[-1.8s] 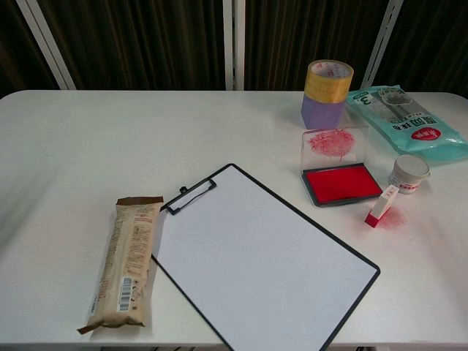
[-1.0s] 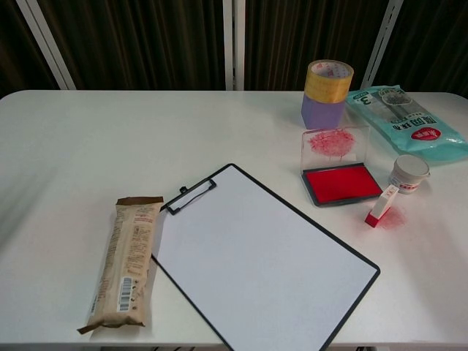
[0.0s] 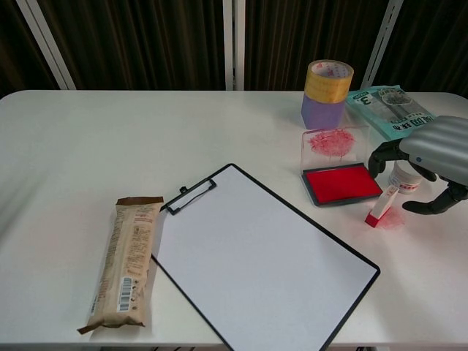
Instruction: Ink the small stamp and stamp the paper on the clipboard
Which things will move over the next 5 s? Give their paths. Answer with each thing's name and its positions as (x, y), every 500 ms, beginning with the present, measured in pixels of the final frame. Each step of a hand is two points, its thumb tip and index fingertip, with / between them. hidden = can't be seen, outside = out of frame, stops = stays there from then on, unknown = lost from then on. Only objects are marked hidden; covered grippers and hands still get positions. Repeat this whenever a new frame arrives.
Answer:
small white and red stamp: (382, 206) (382, 206) (380, 205) (380, 205) (378, 191) (369, 177) (355, 170) (352, 173) (350, 174) (343, 141) (319, 124)
right robot hand: (404, 205)/(373, 175) (389, 208)/(370, 186) (385, 207)/(372, 192) (386, 208)/(377, 195) (382, 194)/(374, 179) (371, 179)/(364, 165) (357, 170)/(350, 157) (352, 173)/(344, 161) (350, 176)/(342, 163) (345, 142)/(338, 127) (321, 125)/(314, 110)

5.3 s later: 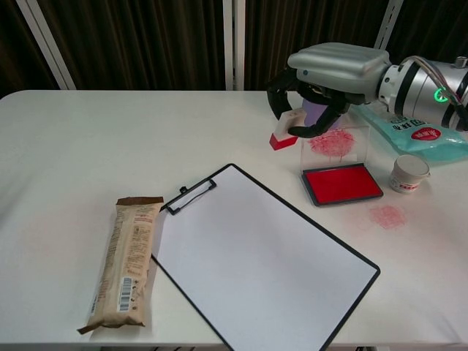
small white and red stamp: (288, 129) (234, 155) (228, 160) (228, 167) (225, 166) (223, 169) (223, 170) (221, 168) (218, 151) (258, 135) (380, 173)
right robot hand: (290, 131)/(282, 118) (236, 156)/(225, 145) (228, 160)/(218, 151) (229, 167)/(219, 158) (225, 166)/(215, 158) (223, 170)/(213, 161) (223, 173)/(213, 165) (222, 173)/(211, 164) (220, 154)/(209, 144) (260, 139)/(249, 128) (381, 178)/(369, 167)

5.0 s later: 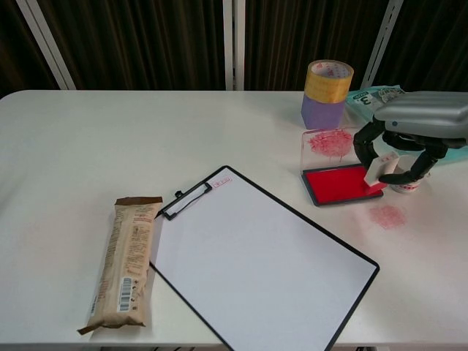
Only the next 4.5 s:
small white and red stamp: (380, 173) (396, 202) (390, 210) (391, 213) (392, 212) (386, 207) (390, 209) (396, 214) (392, 218) (392, 218)
right robot hand: (381, 178)/(369, 167) (397, 207)/(385, 195) (391, 215)/(381, 204) (393, 217)/(382, 207) (394, 217)/(383, 206) (395, 209)/(370, 199) (402, 209)/(376, 199) (412, 207)/(388, 194) (437, 203)/(375, 148) outside

